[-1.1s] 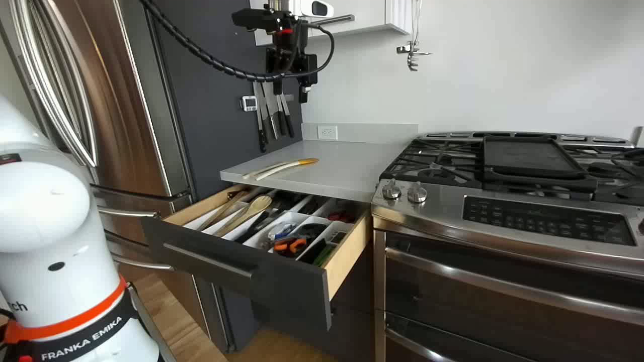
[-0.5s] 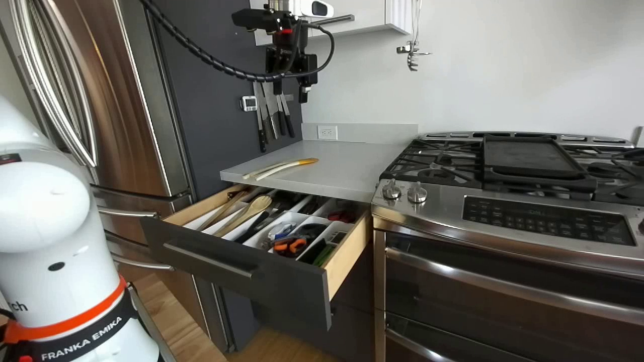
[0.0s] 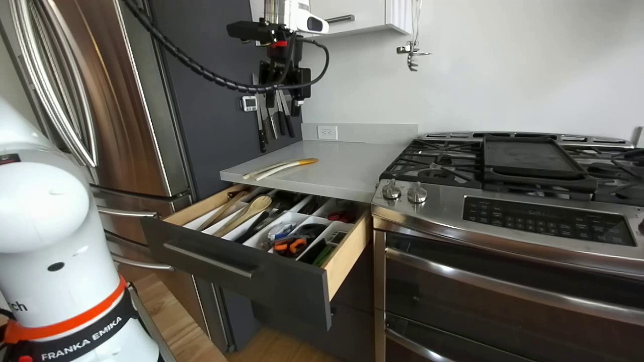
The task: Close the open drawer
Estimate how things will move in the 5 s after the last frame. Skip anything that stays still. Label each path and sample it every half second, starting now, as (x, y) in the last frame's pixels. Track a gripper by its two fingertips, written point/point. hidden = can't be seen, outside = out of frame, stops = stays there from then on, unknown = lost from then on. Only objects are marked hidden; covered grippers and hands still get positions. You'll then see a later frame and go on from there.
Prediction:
dark gray utensil drawer: (262, 244) (262, 244) (262, 244) (262, 244) (262, 244) (262, 244) (262, 244) (264, 242) (275, 234) (283, 228) (286, 225)
gripper: (296, 116)/(272, 108) (289, 170)/(264, 159) (299, 223)/(269, 208) (304, 250)/(273, 232) (304, 251)/(273, 234) (296, 271)/(275, 258) (293, 281)/(291, 280) (307, 282)/(306, 282) (320, 260)/(320, 260) (327, 242)/(327, 242) (327, 242)/(327, 242)

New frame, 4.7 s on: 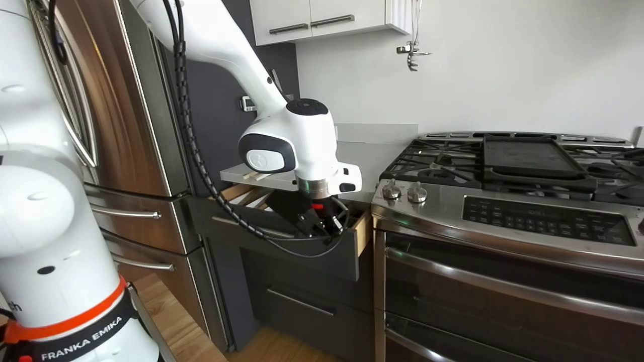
dark gray utensil drawer: (285, 226) (287, 225) (288, 224) (290, 222) (295, 218) (300, 214) stops
gripper: (327, 243)/(327, 242) (330, 236)/(330, 236) (338, 230)/(338, 230) (343, 233)/(342, 233) (355, 220)/(354, 220) (356, 220)/(356, 220) (357, 221)/(357, 220) (357, 220)/(357, 220) (357, 219)/(357, 219) (343, 228)/(343, 228) (333, 245)/(333, 245)

